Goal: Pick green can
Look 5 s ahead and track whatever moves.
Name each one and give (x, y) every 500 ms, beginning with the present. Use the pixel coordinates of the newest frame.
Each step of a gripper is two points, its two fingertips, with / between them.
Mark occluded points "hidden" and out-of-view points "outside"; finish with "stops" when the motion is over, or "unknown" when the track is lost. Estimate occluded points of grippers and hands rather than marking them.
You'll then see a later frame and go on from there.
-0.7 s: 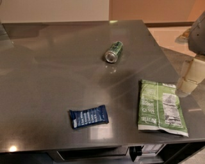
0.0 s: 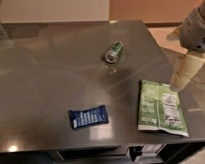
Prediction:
robot gripper: (166, 39)/(173, 90) (148, 35)/(161, 81) (130, 31)/(148, 71) (118, 30)/(140, 65) (108, 31)/(134, 62) (104, 35)/(133, 61) (99, 38)/(132, 60) (97, 41)/(131, 59) (97, 45)/(129, 59) (102, 50)/(124, 58) (106, 50)/(123, 56)

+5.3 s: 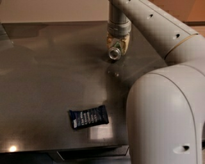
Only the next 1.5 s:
green can: (117, 48) (118, 44) (118, 40) (117, 37)
robot gripper: (108, 49)/(124, 54) (109, 44)/(126, 50) (108, 40)/(126, 46) (106, 37)/(126, 44)

